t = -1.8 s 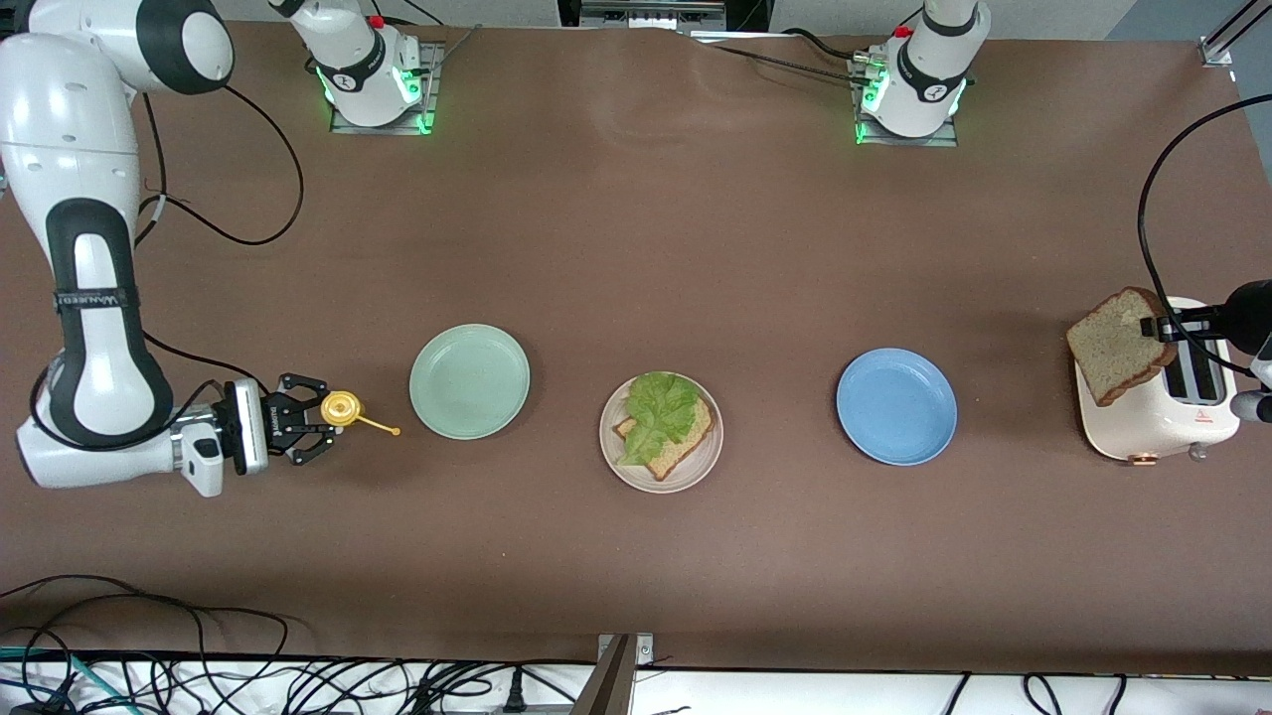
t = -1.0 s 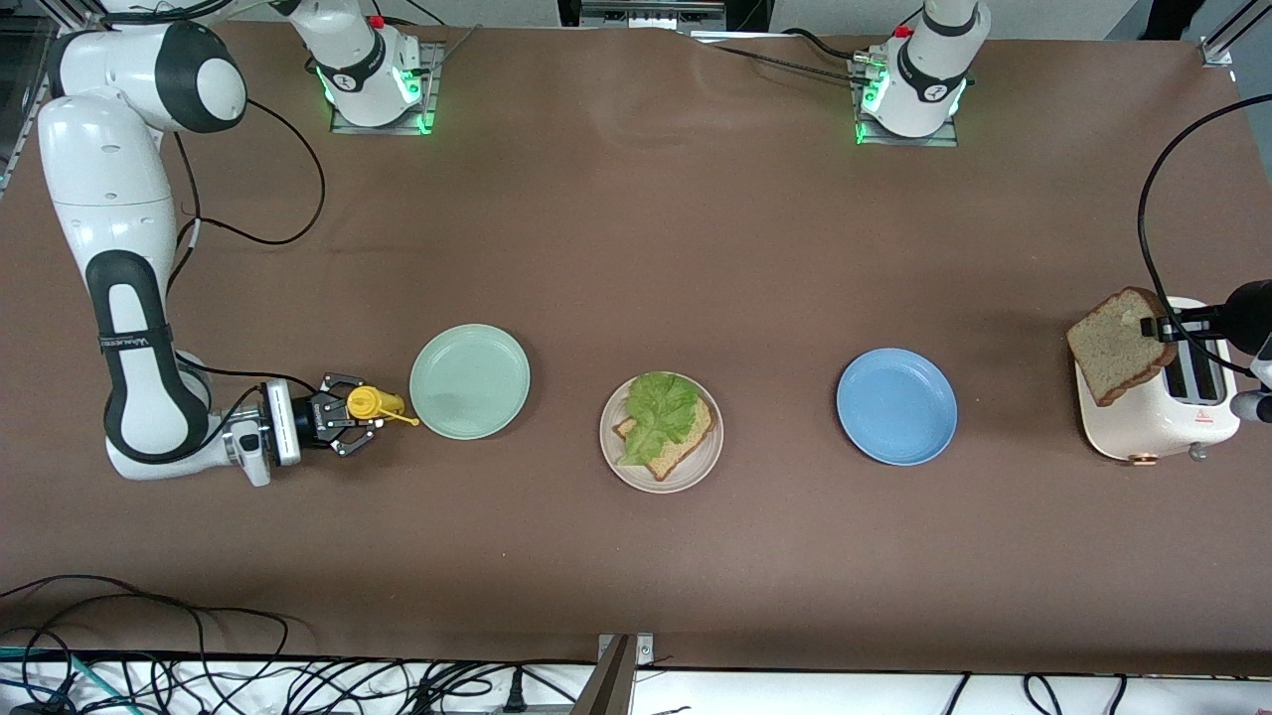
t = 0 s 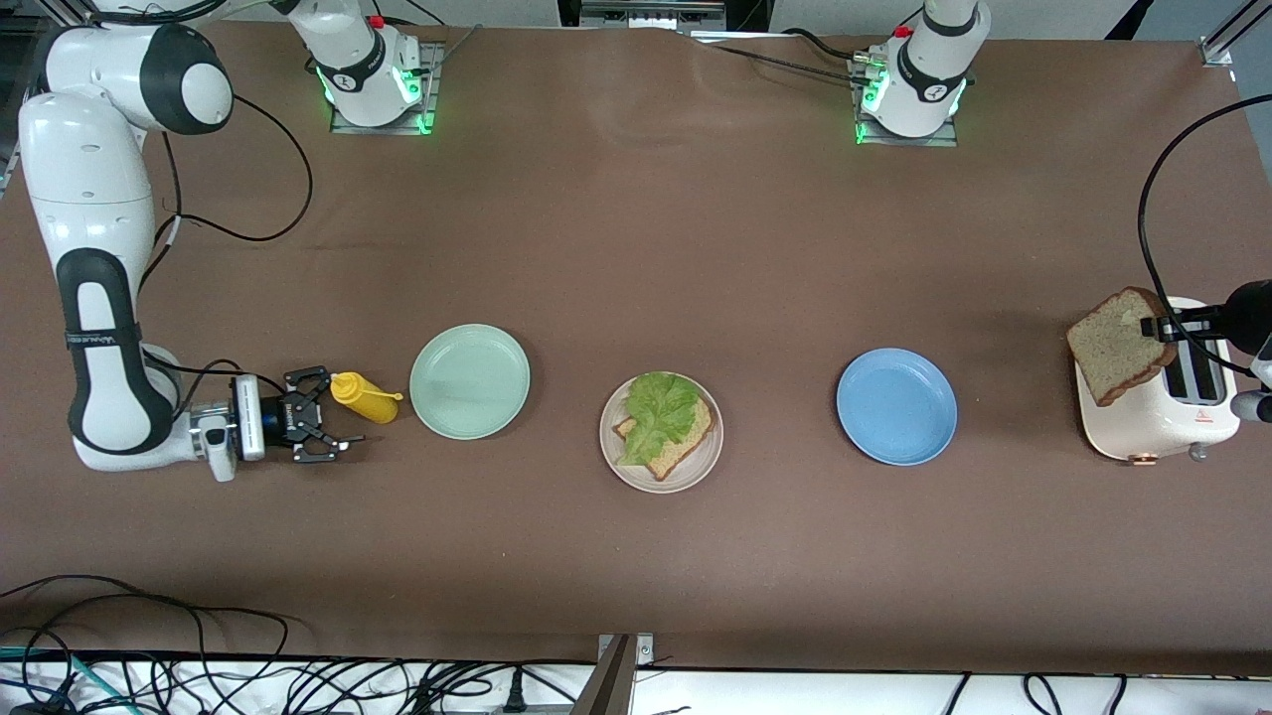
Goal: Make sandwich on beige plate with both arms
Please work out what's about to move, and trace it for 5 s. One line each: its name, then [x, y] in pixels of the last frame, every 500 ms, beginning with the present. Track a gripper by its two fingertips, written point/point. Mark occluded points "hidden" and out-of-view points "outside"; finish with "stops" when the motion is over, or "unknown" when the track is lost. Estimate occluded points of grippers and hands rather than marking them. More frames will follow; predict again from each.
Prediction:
slice of bread: [1119, 346] [1033, 360] [972, 386] [915, 412] [801, 437] [699, 449] [656, 444] [656, 439] [664, 438] stops
robot's left gripper: [1145, 326]/[1151, 325] [1068, 332]/[1074, 331] [990, 376]/[995, 375] [955, 390]/[959, 389] [812, 423]/[815, 421] [702, 437]/[705, 435] [669, 427]/[673, 425] [670, 422]/[674, 419] [666, 430]/[692, 414] [703, 447]/[745, 425] [767, 459]/[814, 439]
robot's right gripper: [363, 433]/[356, 381] [281, 429]/[276, 373] [193, 382]/[222, 321] [177, 319]/[243, 286] [135, 305]/[210, 294] [131, 307]/[204, 302] [118, 306]/[191, 304] stops

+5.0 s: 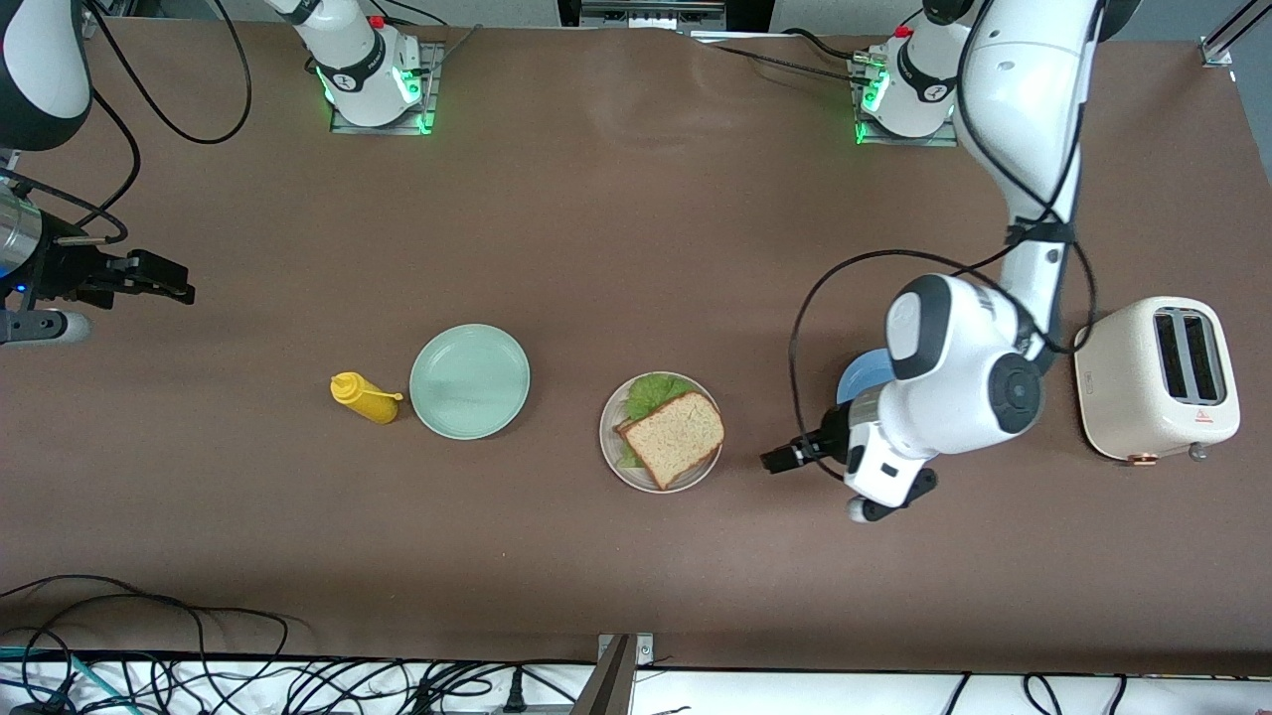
robot's left gripper: [760, 460]/[807, 439] [863, 450]/[918, 428] [912, 455]/[972, 432] [916, 449]/[977, 426] [950, 434]/[1014, 414] [1026, 388]/[1094, 374] [1069, 368]/[1138, 357] [1141, 363]/[1207, 347] stops

